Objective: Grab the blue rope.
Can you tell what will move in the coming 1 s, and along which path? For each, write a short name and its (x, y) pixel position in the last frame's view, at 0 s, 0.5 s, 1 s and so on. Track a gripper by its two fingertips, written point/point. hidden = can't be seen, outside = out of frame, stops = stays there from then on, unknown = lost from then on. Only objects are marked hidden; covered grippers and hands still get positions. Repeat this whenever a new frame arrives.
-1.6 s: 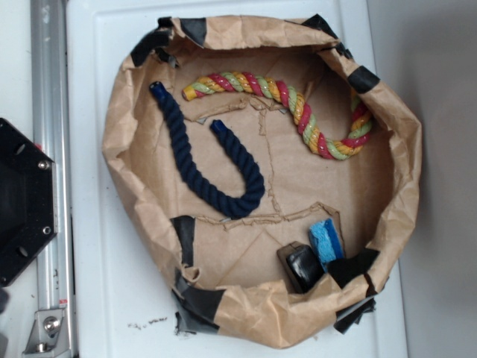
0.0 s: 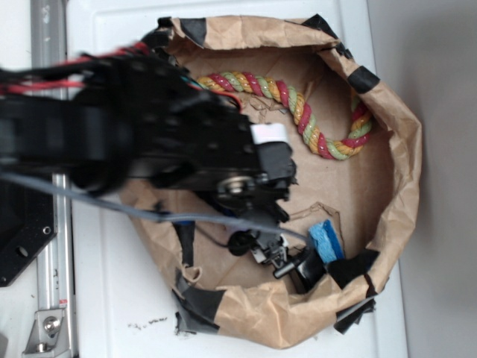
blue sponge: (326, 243) (344, 250) (351, 253)
black block: (301, 267) (318, 280) (319, 292)
black robot gripper: (282, 268)/(282, 195) (309, 282)/(306, 208) (312, 301)/(310, 226)

